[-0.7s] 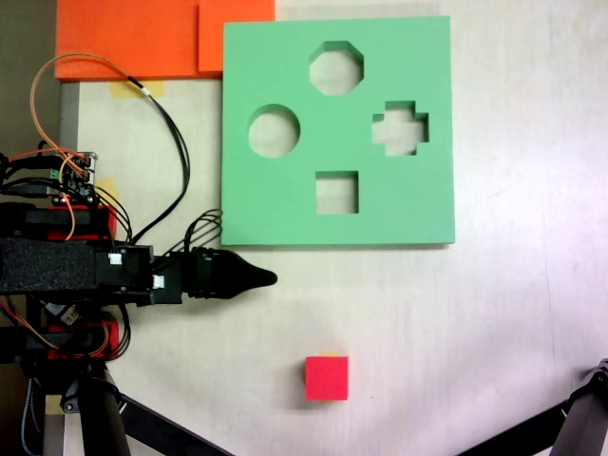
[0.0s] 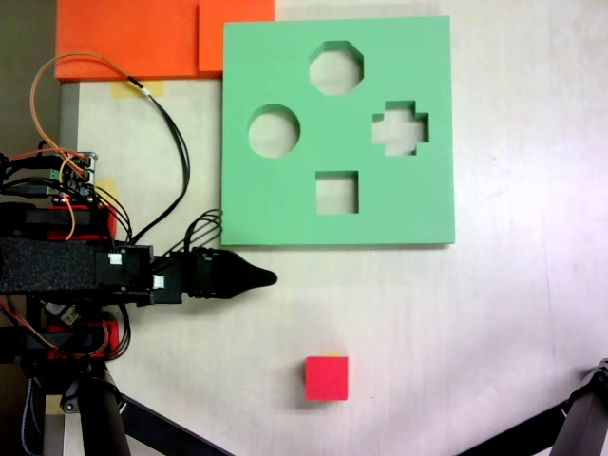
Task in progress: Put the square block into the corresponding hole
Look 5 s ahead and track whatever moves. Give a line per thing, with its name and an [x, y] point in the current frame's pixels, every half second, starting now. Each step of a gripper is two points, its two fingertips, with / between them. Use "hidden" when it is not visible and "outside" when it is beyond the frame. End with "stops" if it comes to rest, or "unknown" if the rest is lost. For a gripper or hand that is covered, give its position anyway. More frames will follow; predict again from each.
red square block: [327, 378] [327, 378] [327, 378] [327, 378] [327, 378] [327, 378] [326, 371] [315, 364] [299, 356] [313, 268] [335, 208]
black robot gripper: [273, 277]/[276, 278] [247, 290]/[253, 305] [222, 303]/[230, 332] [213, 318]/[222, 361] [273, 341]/[276, 401] [312, 353]/[311, 426] [321, 351]/[319, 407] [310, 344]/[307, 389] [293, 333]/[289, 380] [306, 247]/[303, 294] [327, 186]/[324, 232]

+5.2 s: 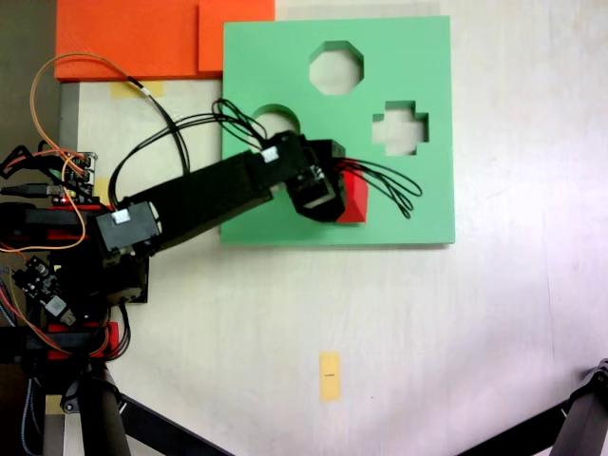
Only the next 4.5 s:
red square block: [343, 194] [338, 180] [338, 180] [336, 180] [335, 182] [334, 185] [335, 189] stops
black robot gripper: [333, 171]/[331, 216] [330, 156]/[327, 201] [330, 156]/[327, 201] [328, 156]/[325, 201] [327, 159]/[324, 205] [325, 162]/[323, 214] [317, 167]/[316, 246] [287, 224]/[306, 278] [275, 266]/[291, 286] [277, 280]/[281, 281]

